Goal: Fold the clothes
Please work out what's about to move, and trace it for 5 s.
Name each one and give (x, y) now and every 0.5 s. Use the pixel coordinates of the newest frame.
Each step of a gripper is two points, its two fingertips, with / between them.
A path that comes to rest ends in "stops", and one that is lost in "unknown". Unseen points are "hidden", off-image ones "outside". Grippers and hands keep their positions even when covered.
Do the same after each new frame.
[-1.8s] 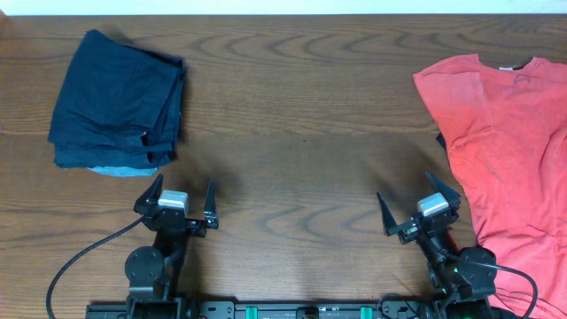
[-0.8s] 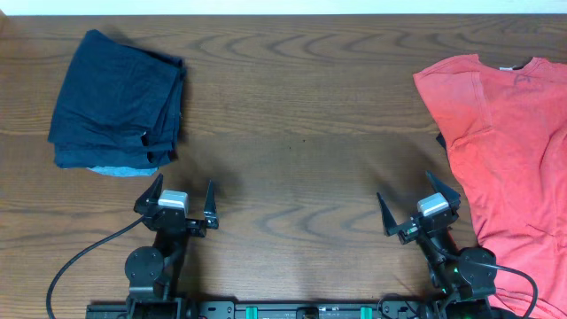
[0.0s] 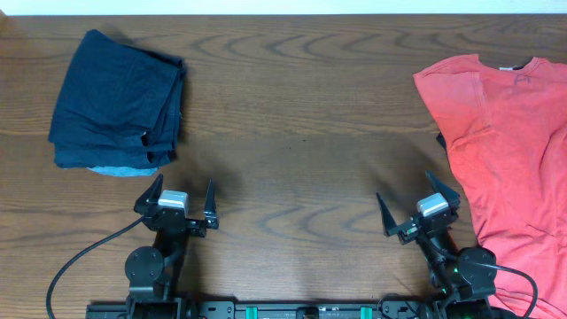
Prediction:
red t-shirt: (514, 168) (514, 168) (514, 168) (514, 168) (514, 168) (513, 168) (513, 168) (509, 169) (462, 169) (415, 170) (411, 169)
robot's left gripper: (167, 176)/(214, 184) (185, 172)/(230, 188) (183, 142)/(229, 150) (193, 136)/(234, 132) (194, 139)/(235, 135) (194, 139)/(235, 135) (194, 138)/(235, 135) (192, 134)/(234, 132) (159, 108)/(211, 111) (166, 109)/(217, 112) (234, 115)/(272, 119)
robot's right gripper: (378, 194)/(423, 173) (375, 196)/(419, 172) (381, 170)/(426, 155) (372, 137)/(411, 129) (478, 104)/(502, 123) (470, 116)/(484, 132) (477, 108)/(477, 108) (508, 53)/(508, 53) (328, 92)/(331, 90) (338, 93)/(363, 85) (390, 119)/(418, 123)

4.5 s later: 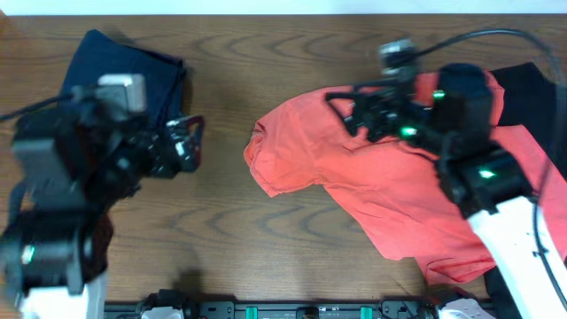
red t-shirt: (415, 170) (411, 169) (408, 168) (401, 168) (378, 173) (368, 175) (368, 175) (356, 175) (333, 173) (323, 170) (321, 169)
robot's left gripper: (166, 109)/(217, 112) (234, 115)/(272, 119) (241, 129)/(270, 131) (241, 151)/(242, 151) (167, 146)/(179, 140) (226, 100)/(246, 102) (286, 99)/(312, 113) (283, 106)/(285, 107) (209, 97)/(212, 97) (211, 77)/(224, 76) (214, 93)/(230, 93)
robot's right gripper: (338, 93)/(363, 85) (390, 119)/(418, 123) (392, 124)/(420, 130) (399, 123)/(430, 129) (402, 121)/(438, 128) (399, 125)/(435, 132) (400, 138)/(437, 146) (398, 139)/(437, 147) (424, 131)/(462, 142) (449, 132)/(456, 135) (464, 126)/(464, 126)

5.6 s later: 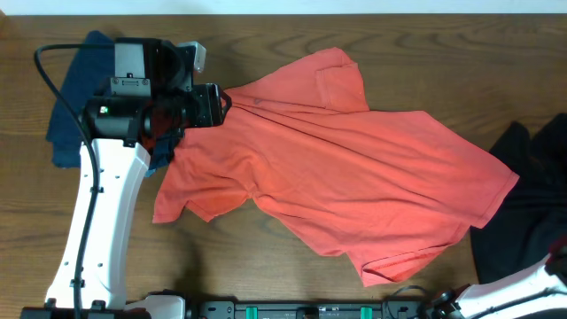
red t-shirt: (328, 168) (328, 168) (328, 168) (312, 155) (289, 146) (289, 146) (333, 123) (360, 110) (360, 110) stops
robot's left gripper: (212, 100)/(234, 99) (256, 97)/(276, 104) (278, 103)/(286, 106) (218, 91)/(225, 91) (208, 87)/(225, 85) (219, 83)/(244, 83) (236, 104)/(262, 106) (229, 105)/(255, 107) (209, 150)/(236, 151) (204, 189)/(230, 188) (213, 188)/(214, 188)
robot's right gripper: outside (515, 97)/(527, 109) (447, 125)/(461, 134) (430, 144)/(449, 151) (423, 141)/(446, 152) (419, 120)/(435, 128) (452, 72)/(452, 72) (548, 35)/(565, 62) (474, 84)/(493, 108) (442, 130)/(468, 152) (443, 173)/(465, 192)

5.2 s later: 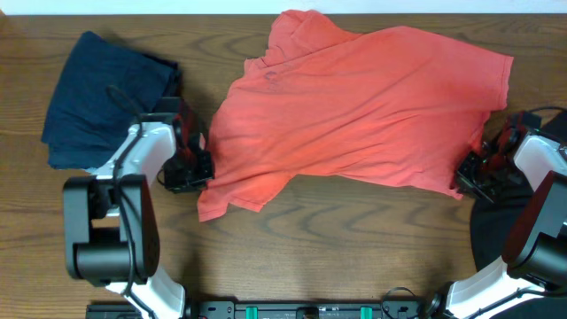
red t-shirt: (353, 113) (341, 122) (339, 134) (338, 148) (338, 148) (330, 146) (308, 141) (302, 140) (302, 140) (302, 140) (317, 131)
robot's left gripper: (204, 188)/(205, 188) (185, 180)/(186, 180) (177, 196)/(178, 195) (166, 202)/(181, 196) (211, 125)/(218, 125) (240, 105)/(246, 106) (195, 105)/(198, 104) (188, 107)/(198, 104) (211, 112)/(229, 110) (225, 132)/(244, 131) (225, 132)/(244, 132)
robot's right gripper: (453, 188)/(455, 190) (457, 199)/(457, 199) (503, 223)/(503, 223) (507, 207)/(522, 220) (486, 145)/(499, 157) (477, 152)/(490, 163) (466, 142)/(481, 152) (445, 132)/(462, 142) (449, 102)/(471, 116) (454, 87)/(454, 87) (506, 22)/(522, 39)

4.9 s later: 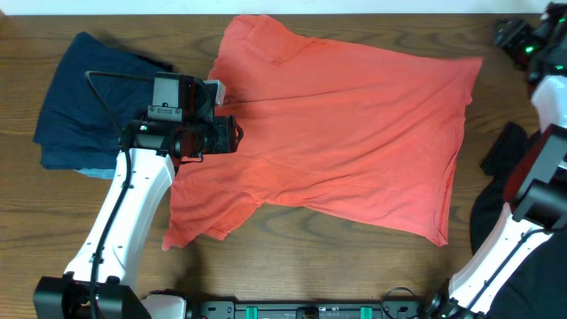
red t-shirt: (317, 131) (317, 132) (317, 132) (317, 132) (318, 133) (322, 134) (328, 135) (328, 135) (328, 136) (326, 142) (323, 148)
robot's left gripper: (225, 132)/(244, 132) (221, 133)/(240, 132) (177, 164)/(200, 158) (169, 173)/(196, 165) (170, 174)/(197, 166) (171, 177)/(198, 169) (179, 211)/(208, 201) (189, 239)/(215, 225) (202, 222)/(203, 221) (193, 222)/(194, 221) (183, 219)/(184, 218)
robot's right gripper: (503, 20)/(519, 34) (501, 58)/(520, 77) (479, 130)/(510, 150) (440, 213)/(462, 233) (440, 245)/(443, 248) (479, 231)/(479, 231) (485, 231)/(485, 231) (487, 228)/(487, 228) (487, 227)/(487, 227) (483, 233)/(483, 233) (494, 226)/(494, 226)

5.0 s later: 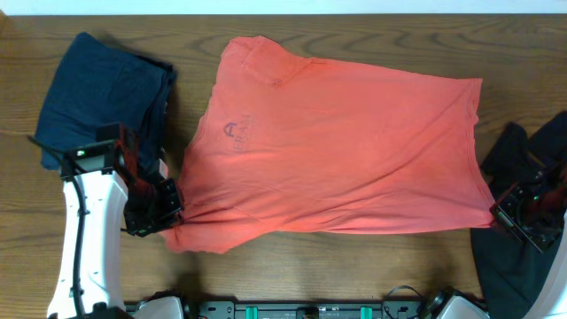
red t-shirt: (323, 148) (322, 149) (341, 128) (340, 128) (341, 127) (341, 127) (339, 127) (331, 130) (322, 146) (317, 161) (317, 161)
robot's left gripper: (183, 219)/(184, 218) (180, 200)/(181, 200) (201, 137)/(202, 137) (212, 113)/(213, 113) (202, 100)/(224, 97) (187, 153)/(210, 149) (194, 161)/(194, 161) (181, 162)/(182, 162) (161, 175)/(162, 174) (149, 192)/(172, 182) (168, 176)/(190, 166)
robot's right gripper: (494, 226)/(494, 226) (491, 225)/(491, 225) (502, 190)/(502, 190) (498, 169)/(498, 169) (489, 145)/(505, 168) (468, 185)/(488, 208) (448, 196)/(468, 218) (457, 206)/(457, 207) (483, 218)/(483, 218) (481, 213)/(496, 230) (453, 187)/(467, 201)

